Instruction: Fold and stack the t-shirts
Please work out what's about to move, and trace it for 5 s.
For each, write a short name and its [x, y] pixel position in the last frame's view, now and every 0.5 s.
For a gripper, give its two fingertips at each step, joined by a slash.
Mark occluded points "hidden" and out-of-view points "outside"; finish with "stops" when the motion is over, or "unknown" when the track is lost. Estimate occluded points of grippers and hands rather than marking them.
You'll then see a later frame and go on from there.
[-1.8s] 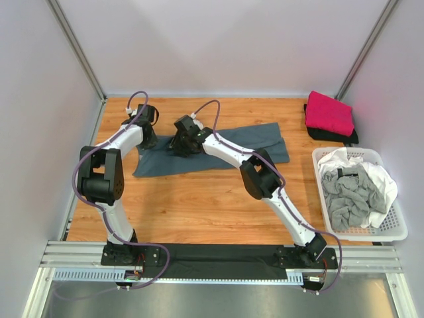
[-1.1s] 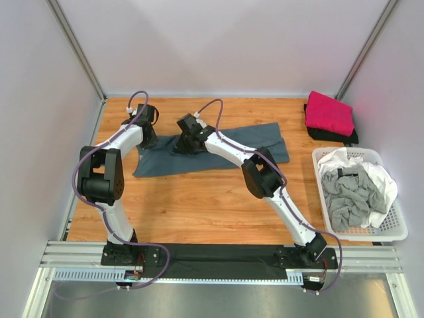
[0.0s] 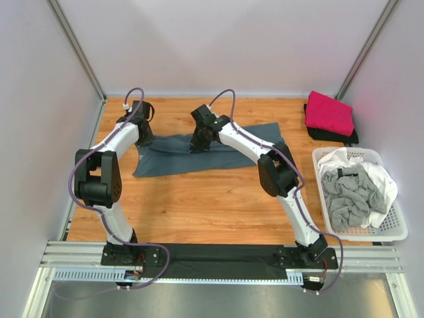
blue-grey t-shirt: [212, 150] [212, 150] [212, 150] [212, 150] [213, 151] [216, 154] [223, 161] [229, 171] stops
robot's left gripper: [146, 144]/[146, 144] [148, 148]/[148, 148] [138, 143]/[156, 133] [169, 151]/[182, 137] [168, 165]/[178, 150] [161, 152]/[173, 141] [183, 131]/[197, 126] [205, 125]/[219, 124] [209, 111]/[225, 112] [196, 126]/[210, 120] [205, 151]/[216, 144]
robot's right gripper: [193, 149]/[193, 149] [198, 152]/[201, 153] [215, 135]/[225, 137] [249, 127]/[257, 127] [252, 137]/[259, 137] [256, 151]/[261, 152] [244, 181]/[249, 181] [243, 203]/[247, 203] [248, 189]/[256, 189] [234, 173]/[243, 172] [222, 175]/[230, 173]

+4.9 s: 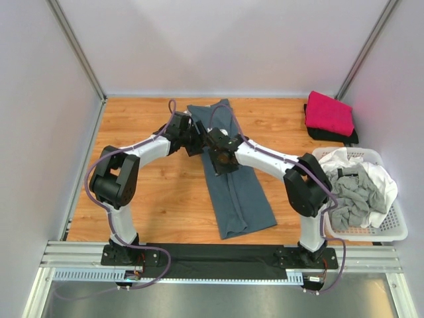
blue-grey t-shirt: [230, 172] [230, 172] [235, 173] [235, 173] [235, 173] [217, 170] [207, 168] stops
robot's left gripper: [204, 151]/[215, 144] [209, 151]/[219, 143] [208, 152]/[219, 145] [224, 146]/[237, 141] [213, 172]/[226, 167] [197, 167]/[210, 161] [185, 162]/[197, 157] [171, 171]/[187, 166] [167, 219]/[180, 212] [169, 229]/[179, 222] [171, 227]/[179, 222]
robot's right gripper: [220, 174]/[229, 171] [234, 179]/[241, 177] [247, 183]/[253, 181] [241, 191]/[247, 189] [245, 188]/[252, 188] [251, 173]/[259, 174] [242, 172]/[249, 173] [227, 185]/[241, 188] [223, 219]/[235, 223] [222, 225]/[232, 228] [224, 227]/[232, 230]

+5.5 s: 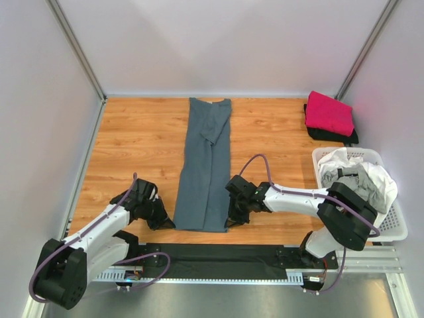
blue-grey t-shirt: [206, 168] [206, 165] [207, 150] [207, 144] [207, 141] [207, 140] [207, 139] stops
robot's left gripper: [174, 226]/[174, 226] [173, 211]/[173, 211] [177, 171]/[177, 171] [186, 146]/[186, 146] [187, 147]/[187, 147] [186, 143]/[186, 143] [187, 140]/[187, 140] [187, 134]/[187, 134] [187, 133]/[187, 133] [179, 128]/[196, 123] [193, 112]/[193, 112]
robot's right gripper: [225, 227]/[226, 227] [227, 222]/[227, 222] [226, 174]/[226, 174] [228, 151]/[228, 151] [227, 149]/[227, 149] [227, 145]/[227, 145] [227, 142]/[227, 142] [228, 138]/[228, 138] [228, 135]/[228, 135] [227, 120]/[234, 127] [227, 120]/[227, 120]

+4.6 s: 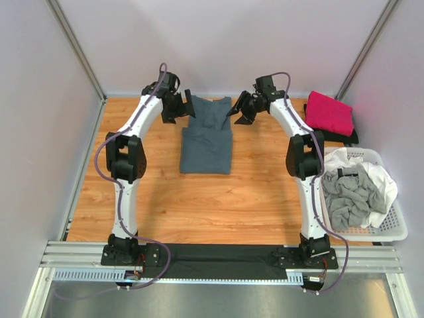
blue-grey t-shirt: [208, 136] [208, 136] [208, 136] [209, 135] [209, 135] [209, 135] [209, 135] [208, 141] [208, 160] [208, 168] [206, 162]
robot's left gripper: [177, 122]/[195, 116] [196, 120]/[196, 120] [198, 134]/[198, 134] [196, 132]/[199, 130] [173, 140]/[189, 135] [175, 169]/[187, 164] [179, 169]/[186, 166] [181, 172]/[181, 172] [182, 193]/[182, 193] [175, 201]/[175, 201] [172, 172]/[172, 172]
robot's right gripper: [228, 116]/[235, 123] [224, 123]/[224, 123] [228, 136]/[228, 136] [229, 135]/[229, 135] [225, 135]/[243, 141] [223, 169]/[236, 174] [223, 168]/[227, 170] [226, 172]/[226, 172] [236, 197]/[236, 197] [237, 201]/[237, 201] [238, 168]/[238, 168]

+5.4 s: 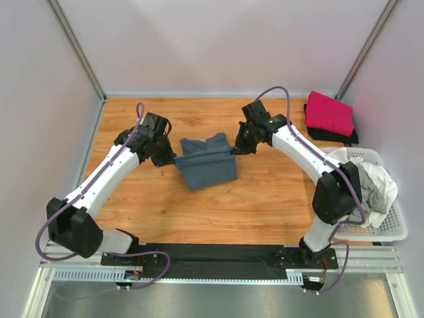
robot's left gripper: [174, 162]/[174, 162] [178, 149]/[178, 149] [168, 135]/[185, 126] [195, 135]/[195, 135] [195, 140]/[195, 140] [193, 137]/[193, 137] [185, 115]/[187, 114] [193, 154]/[193, 154] [193, 161]/[193, 161] [179, 156]/[186, 153] [176, 170]/[181, 167]
robot's right gripper: [233, 153]/[233, 153] [231, 142]/[231, 142] [224, 121]/[234, 127] [225, 131]/[225, 131] [219, 133]/[219, 133] [219, 131]/[219, 131] [238, 101]/[238, 101] [218, 135]/[218, 135] [220, 140]/[220, 140] [217, 128]/[223, 130] [188, 160]/[200, 156]

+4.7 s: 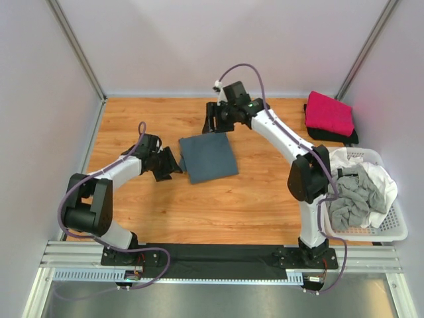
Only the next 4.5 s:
robot's left gripper: [172, 177]/[182, 171] [175, 168]/[180, 165] [181, 164]/[183, 163] [183, 172]/[183, 172] [187, 175]/[187, 175] [188, 177]/[188, 177] [188, 179]/[188, 179] [188, 179]/[188, 179] [192, 179]/[192, 179] [195, 182]/[195, 182]
robot's right gripper: [204, 132]/[215, 132] [188, 168]/[200, 163] [191, 174]/[202, 169] [194, 169]/[197, 168] [193, 177]/[204, 172] [191, 182]/[202, 175] [188, 175]/[199, 169] [181, 168]/[192, 163] [186, 156]/[186, 156] [182, 157]/[183, 157]

